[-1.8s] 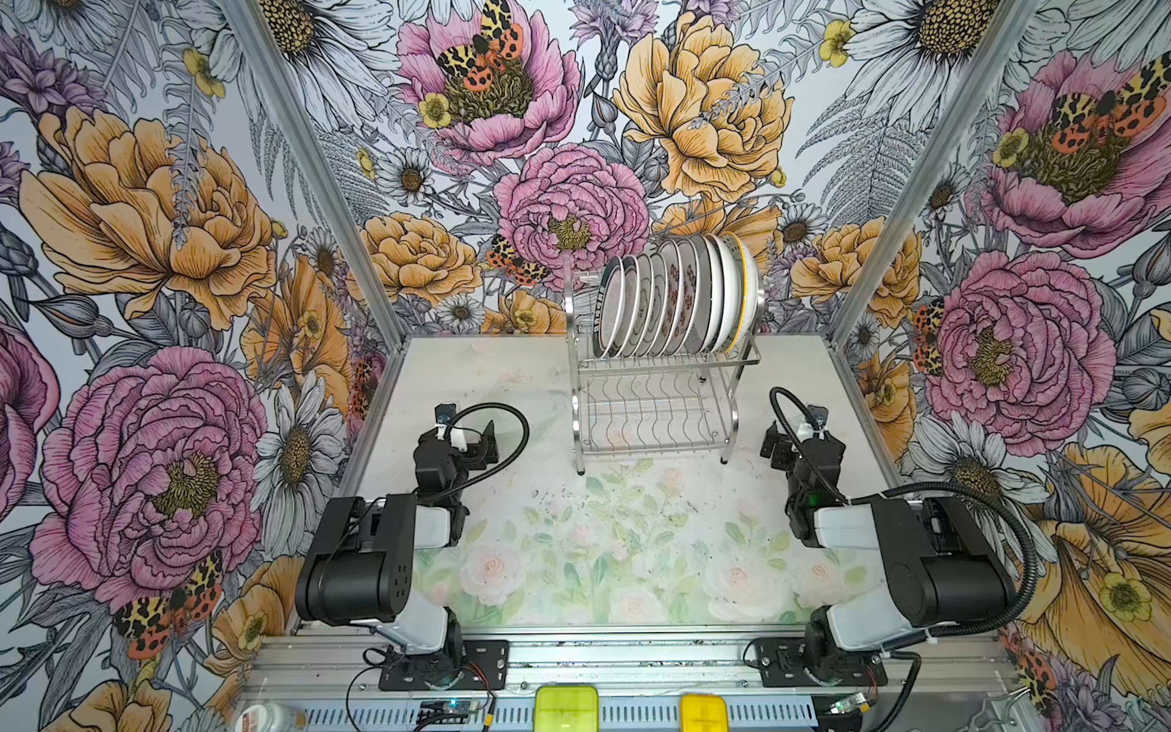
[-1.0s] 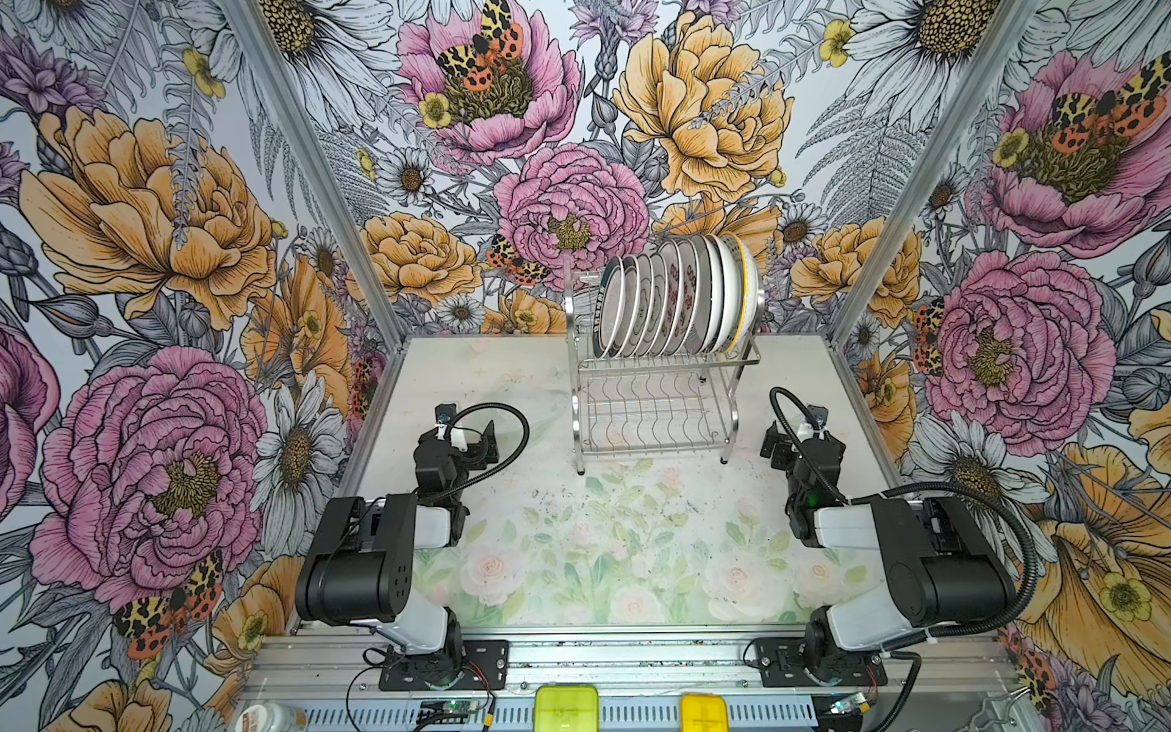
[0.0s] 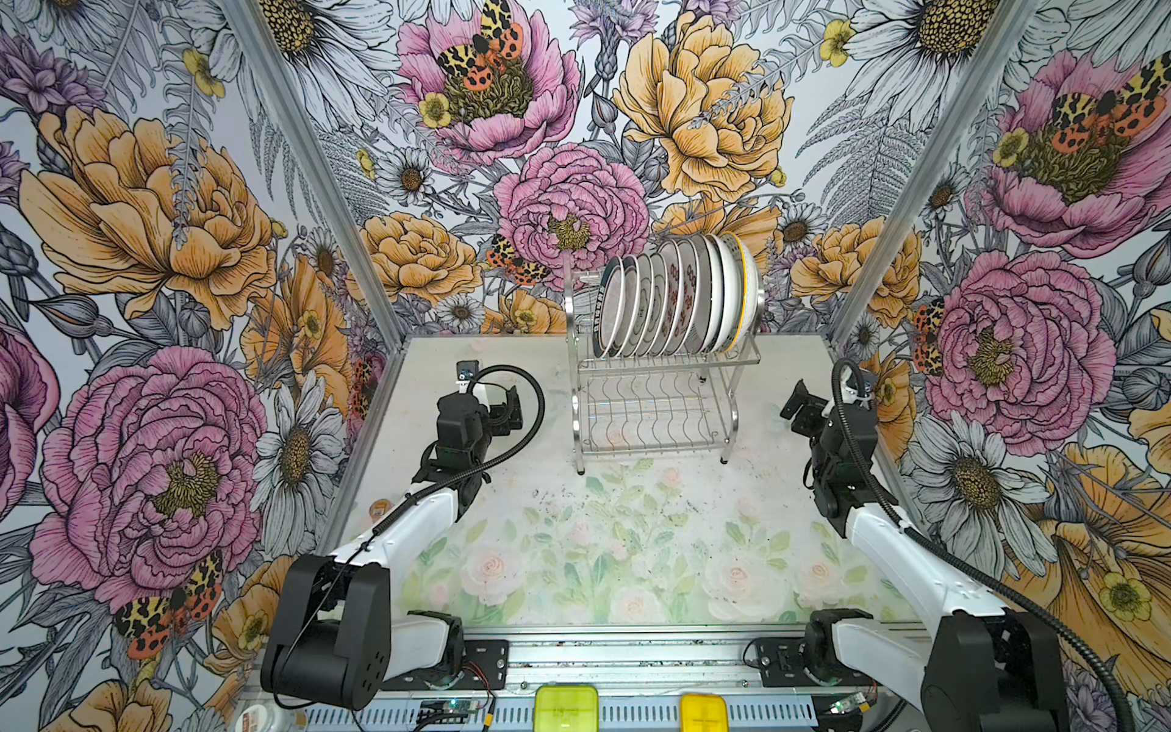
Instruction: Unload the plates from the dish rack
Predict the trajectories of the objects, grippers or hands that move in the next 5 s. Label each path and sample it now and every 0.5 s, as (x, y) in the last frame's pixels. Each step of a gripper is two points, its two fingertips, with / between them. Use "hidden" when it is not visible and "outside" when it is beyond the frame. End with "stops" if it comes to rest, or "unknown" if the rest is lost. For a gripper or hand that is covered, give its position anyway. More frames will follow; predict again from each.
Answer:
metal wire dish rack: (659, 359) (659, 359) (659, 359) (659, 359) (659, 359) (657, 357) (656, 356) (655, 355) (625, 351) (593, 347) (561, 347)
white plate with dark green rim: (609, 307) (609, 307) (609, 307) (609, 307) (609, 307) (608, 306) (607, 305) (606, 304) (574, 301) (542, 298) (508, 299)
robot's left gripper: (468, 392)/(516, 390) (492, 420)/(537, 413) (510, 430)/(554, 423) (523, 439)/(567, 432) (547, 440)/(590, 435) (564, 435)/(604, 432) (568, 440)/(596, 439) (568, 434)/(584, 433) (557, 428)/(567, 427) (521, 432)/(530, 430) (496, 434)/(506, 431)
robot's right gripper: (799, 384)/(849, 403) (759, 410)/(800, 428) (728, 425)/(769, 441) (722, 430)/(768, 442) (724, 422)/(761, 427) (720, 414)/(743, 420) (723, 413)/(739, 418) (721, 414)/(732, 417) (703, 406)/(714, 409) (663, 395)/(673, 396) (638, 388)/(647, 389)

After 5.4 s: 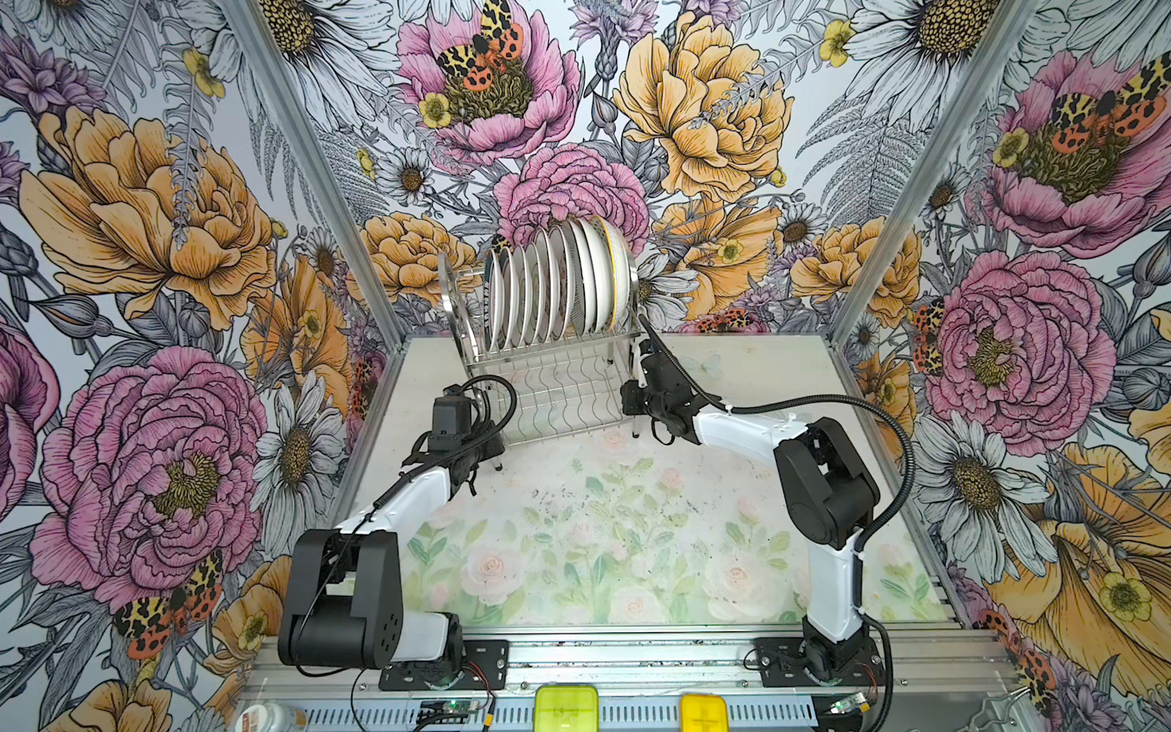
robot's left gripper: (484, 438)/(494, 434) (469, 443)/(492, 431) (459, 445)/(489, 429) (448, 449)/(489, 426) (443, 449)/(484, 425) (454, 458)/(497, 436) (504, 462)/(552, 450) (519, 451)/(568, 442) (503, 444)/(553, 435) (474, 453)/(523, 438) (467, 465)/(514, 446)
robot's right gripper: (625, 388)/(634, 388) (625, 388)/(634, 388) (623, 387)/(639, 389) (625, 388)/(648, 391) (633, 386)/(661, 391) (658, 401)/(700, 409) (677, 383)/(728, 384) (639, 329)/(699, 317) (608, 299)/(671, 288) (577, 293)/(634, 280) (503, 300)/(548, 290)

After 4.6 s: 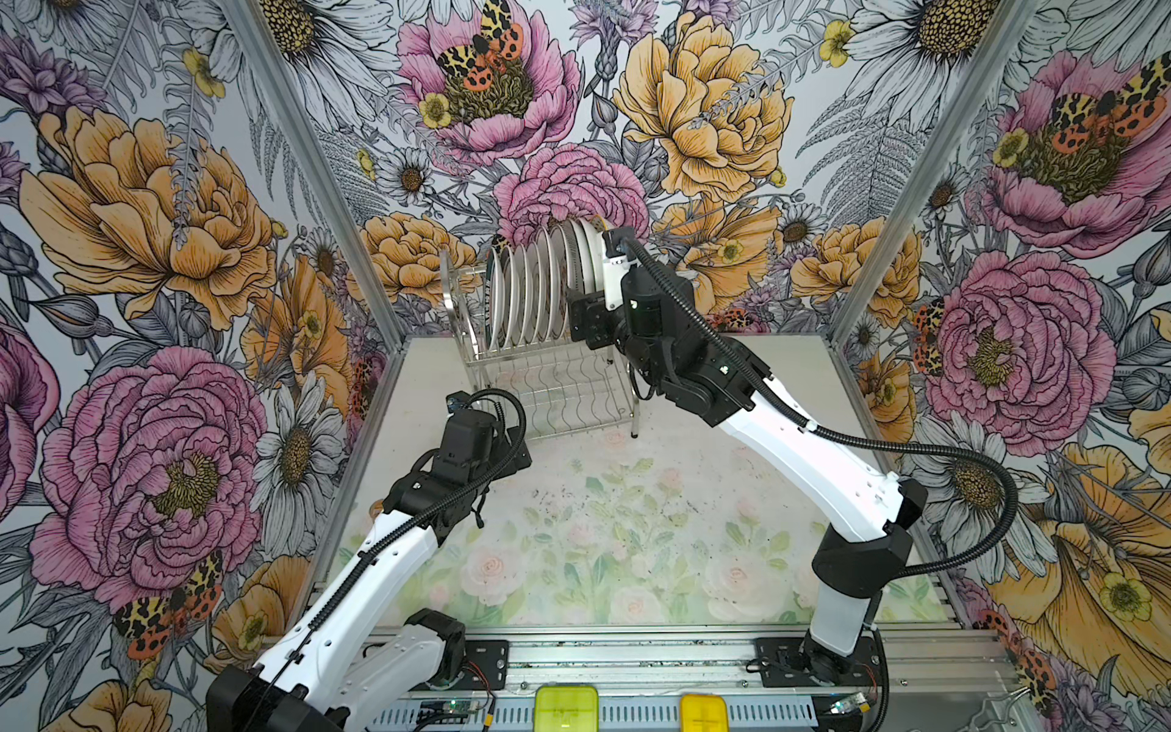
robot's left gripper: (472, 454)/(521, 438) (466, 468)/(512, 448) (463, 470)/(502, 451) (456, 397)/(497, 381) (466, 363)/(501, 352) (463, 329)/(497, 322) (474, 327)/(503, 323) (478, 323)/(500, 321) (480, 322)/(499, 321) stops
robot's right gripper: (567, 292)/(620, 280) (488, 305)/(532, 294) (474, 310)/(513, 302) (499, 317)/(538, 310) (583, 318)/(627, 314) (624, 337)/(667, 335) (634, 344)/(676, 344) (644, 343)/(686, 343) (651, 346)/(692, 347) (659, 350)/(700, 351) (665, 348)/(706, 349)

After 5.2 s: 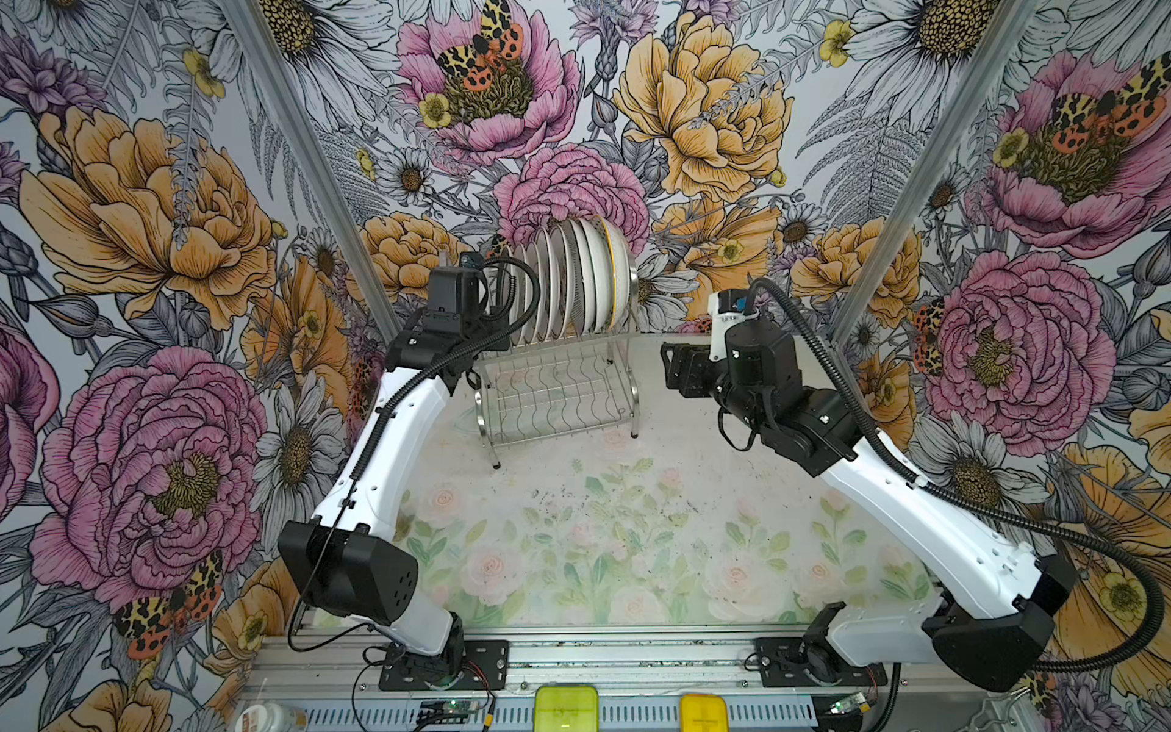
white plate with dark green rim: (492, 300) (490, 296) (487, 273) (512, 265) (584, 321) (623, 385) (641, 422) (652, 425) (659, 423) (661, 421) (669, 418)
robot's left gripper: (488, 319)/(494, 319) (487, 316)/(493, 316) (489, 301)/(496, 301) (517, 290)/(524, 292) (580, 359)/(586, 362) (611, 410)/(616, 414) (627, 447)/(630, 451) (640, 444)/(642, 448) (644, 440)/(646, 444) (645, 438)/(646, 442) (646, 426)/(652, 442)
robot's right gripper: (665, 348)/(706, 349) (666, 348)/(707, 350) (668, 347)/(709, 349) (694, 343)/(737, 347) (744, 353)/(787, 365) (716, 371)/(755, 386) (703, 389)/(733, 410) (686, 393)/(709, 412) (682, 404)/(692, 413) (685, 420)/(687, 422) (691, 416)/(693, 418)

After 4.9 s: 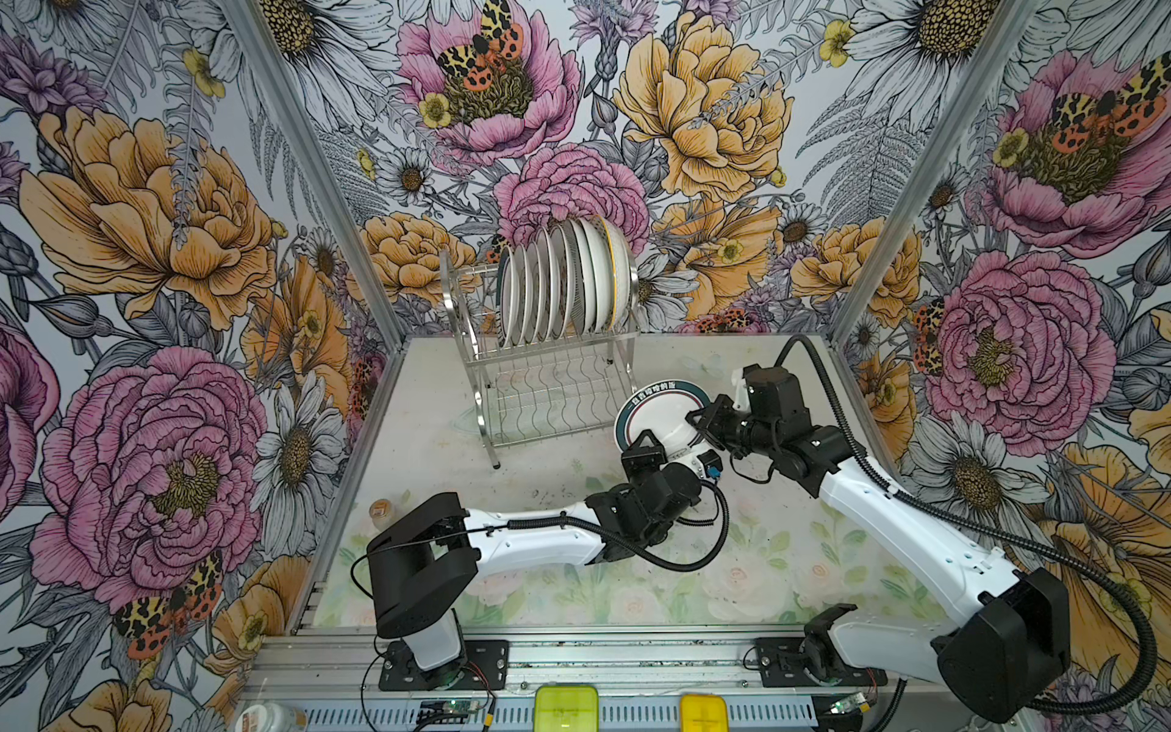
white plate with dark green rim: (664, 421) (688, 404) (749, 383) (773, 392) (771, 403) (768, 409) (760, 405) (752, 401) stops
robot's left gripper: (647, 430)/(651, 442) (643, 413)/(657, 438) (618, 394)/(648, 424) (556, 378)/(608, 400) (493, 392)/(548, 390) (483, 403)/(536, 395) (483, 409)/(536, 401) (482, 412)/(535, 403) (478, 404)/(532, 392) (472, 410)/(526, 395) (467, 407)/(521, 394)
robot's right gripper: (688, 417)/(690, 419) (716, 401)/(718, 404) (779, 385)/(781, 387) (800, 395)/(801, 398) (793, 408)/(794, 411) (785, 419)/(786, 421) (778, 409)/(779, 413) (767, 404)/(771, 418) (759, 388)/(769, 415) (768, 396)/(783, 431) (771, 401)/(802, 434)

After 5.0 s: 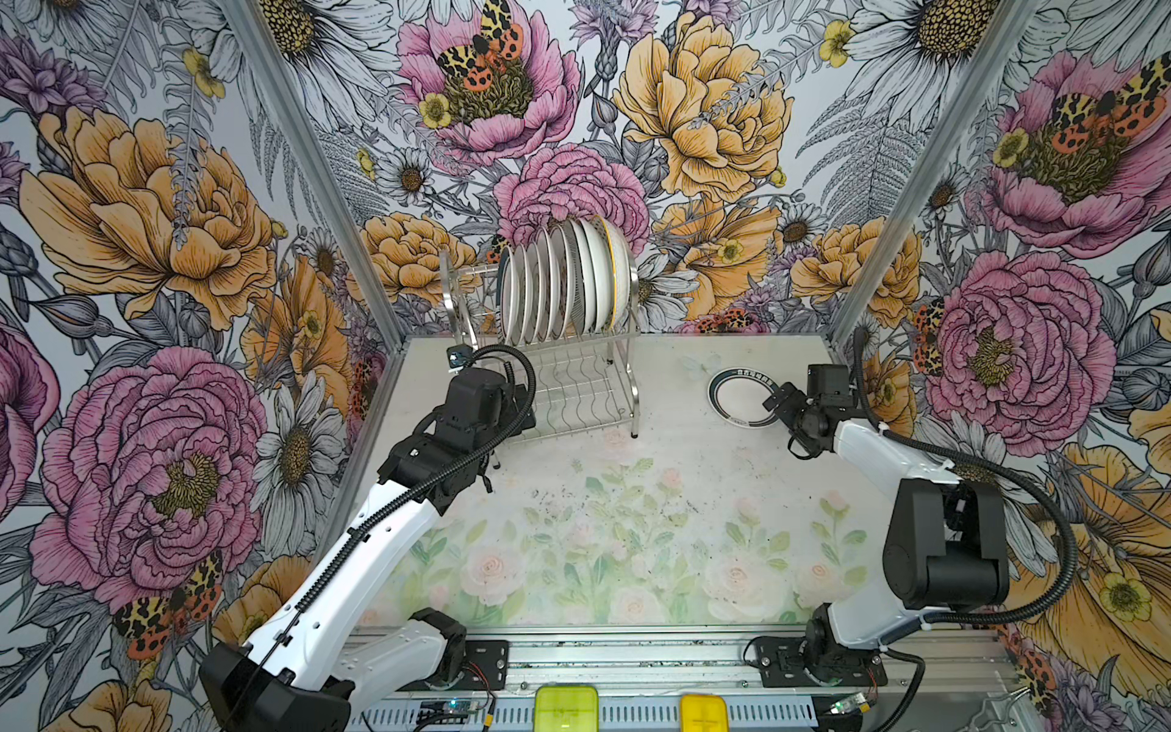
robot's left gripper: (467, 407)/(521, 394) (471, 406)/(525, 394) (479, 389)/(533, 378) (469, 349)/(524, 335) (472, 336)/(522, 328) (486, 329)/(519, 329) (490, 324)/(514, 326) (497, 314)/(515, 317) stops
robot's right gripper: (771, 401)/(802, 434) (766, 332)/(812, 344) (748, 336)/(801, 334) (746, 363)/(798, 367) (743, 366)/(793, 371) (741, 369)/(791, 374) stops

